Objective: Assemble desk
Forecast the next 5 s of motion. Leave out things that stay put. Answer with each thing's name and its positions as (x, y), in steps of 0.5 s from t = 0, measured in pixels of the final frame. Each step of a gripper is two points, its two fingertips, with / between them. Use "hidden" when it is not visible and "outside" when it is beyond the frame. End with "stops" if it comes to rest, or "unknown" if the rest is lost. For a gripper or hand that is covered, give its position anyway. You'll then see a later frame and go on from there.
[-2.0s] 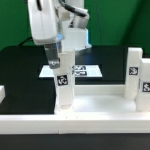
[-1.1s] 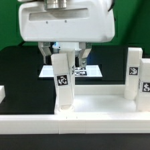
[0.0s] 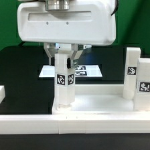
white desk leg: (64, 81) (68, 82) (69, 82) (70, 82) (69, 82) (65, 82) (62, 82) (65, 83) (65, 84) (64, 84) (64, 84)
gripper: (57, 66)/(69, 67) (65, 67)/(69, 69) (70, 67)/(68, 70) (69, 66)/(79, 72) (64, 66)/(87, 70) (47, 69)/(77, 70) (55, 70)/(67, 71) (58, 71)/(63, 74) (64, 71)/(60, 76) (61, 71)/(72, 78) (53, 69)/(77, 74)

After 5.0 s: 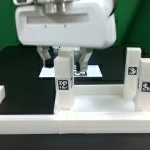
white desk leg: (64, 84) (64, 84) (65, 84) (66, 84) stops
gripper: (53, 69)/(77, 74) (50, 65)/(72, 66) (58, 65)/(67, 67) (67, 65)/(62, 68) (67, 65)/(65, 70) (62, 65)/(77, 67) (51, 67)/(80, 67) (58, 67)/(69, 68) (66, 65)/(65, 69) (66, 65)/(61, 70) (63, 64)/(77, 69)

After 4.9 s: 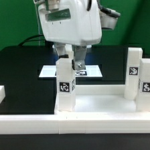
gripper: (65, 64)/(77, 69) (55, 66)/(80, 69) (58, 67)/(77, 68) (61, 66)/(69, 69) (67, 65)/(63, 69) (69, 65)/(61, 70) (71, 65)/(63, 72) (63, 65)/(69, 73) (51, 68)/(76, 72) (57, 69)/(67, 72) (59, 68)/(60, 72)

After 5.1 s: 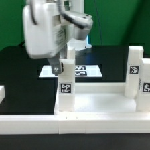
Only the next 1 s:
gripper: (61, 68)/(59, 72) (64, 67)/(57, 72) (72, 55)/(59, 63)

